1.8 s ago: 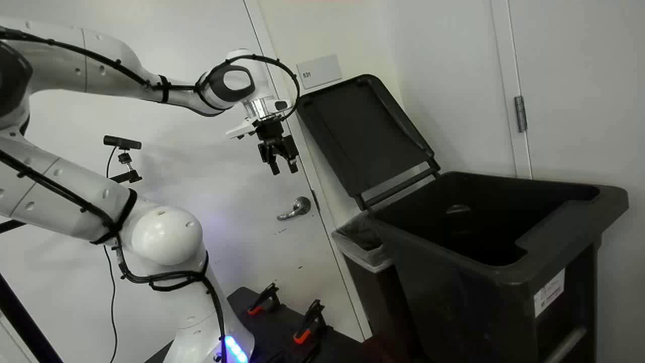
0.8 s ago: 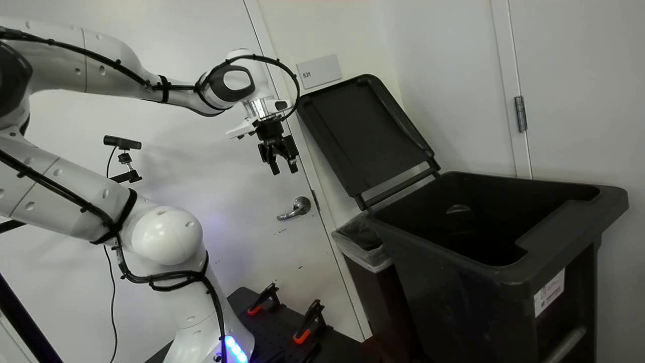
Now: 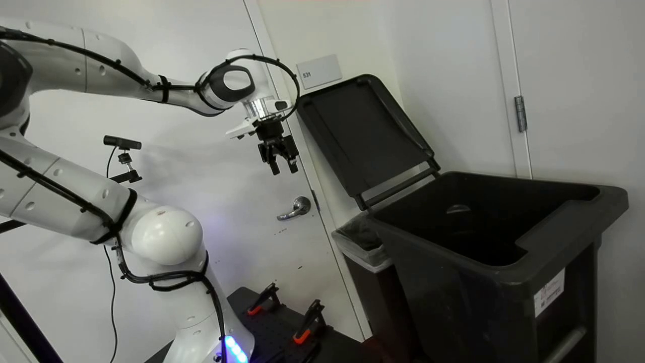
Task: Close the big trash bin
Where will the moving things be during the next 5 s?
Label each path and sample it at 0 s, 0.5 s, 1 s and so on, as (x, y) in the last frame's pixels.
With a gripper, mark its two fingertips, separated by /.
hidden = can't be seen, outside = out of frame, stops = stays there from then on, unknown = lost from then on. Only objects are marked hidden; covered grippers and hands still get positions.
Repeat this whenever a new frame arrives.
gripper: (296, 172)/(278, 174) (296, 172)/(278, 174) (296, 172)/(278, 174) (299, 166)/(282, 169) (302, 148)/(286, 159) (299, 134)/(285, 146) (300, 132)/(287, 145) (305, 122)/(294, 137) (306, 119)/(299, 135) (311, 127)/(305, 142) (316, 129)/(310, 143)

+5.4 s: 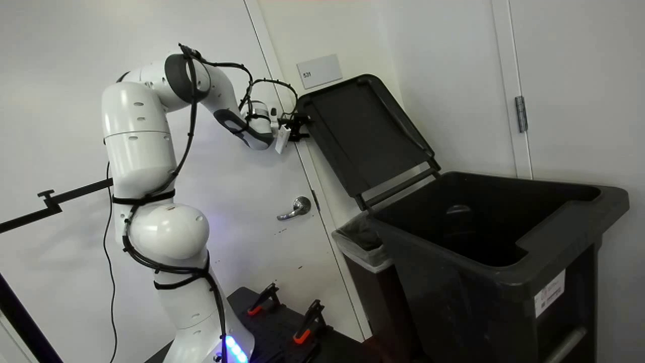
black lid of big trash bin: (367, 137) (367, 136) (368, 136) (368, 135) (371, 128) (375, 123) (381, 118) (385, 115) (385, 115) (394, 112) (403, 109)
gripper: (314, 121)/(308, 135) (317, 118)/(312, 129) (317, 121)/(314, 128) (318, 118)/(314, 124) (322, 109)/(317, 114) (327, 103)/(321, 107) (334, 98)/(327, 100) (340, 95)/(332, 97) (338, 96)/(331, 97) (346, 93)/(337, 94) (362, 90)/(352, 88)

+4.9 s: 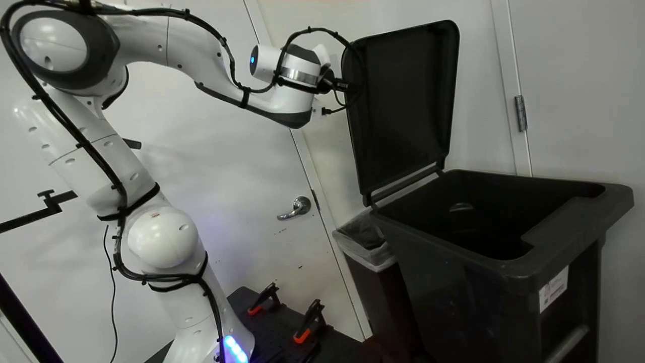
black lid of big trash bin: (401, 109) (413, 108) (421, 110) (428, 113) (436, 116) (440, 119) (445, 123) (454, 131) (468, 144) (486, 170) (494, 182)
gripper: (360, 90)/(350, 89) (373, 91)/(363, 87) (380, 94)/(371, 89) (386, 103)/(378, 95) (394, 112)/(385, 102) (399, 116)/(391, 106) (398, 117)/(390, 106) (408, 131)/(400, 118) (430, 155)/(424, 139) (456, 185)/(452, 167) (467, 200)/(465, 182)

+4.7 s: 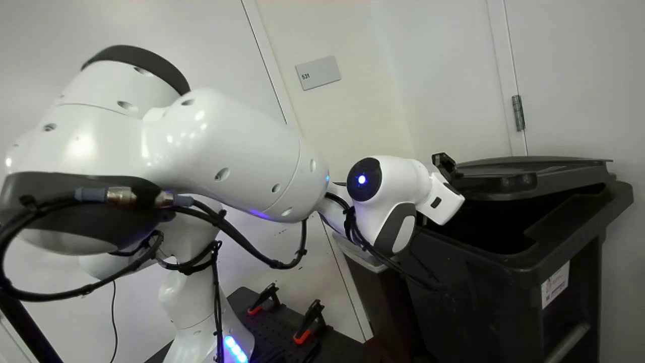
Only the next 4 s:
black lid of big trash bin: (492, 179) (495, 183) (496, 186) (498, 189) (498, 193) (495, 200) (496, 207) stops
gripper: (462, 193)/(459, 175) (467, 200)/(465, 182) (466, 205)/(464, 186) (469, 212)/(467, 194) (469, 218)/(468, 200) (460, 243)/(460, 216) (485, 268)/(490, 227) (486, 264)/(487, 220) (447, 241)/(443, 207)

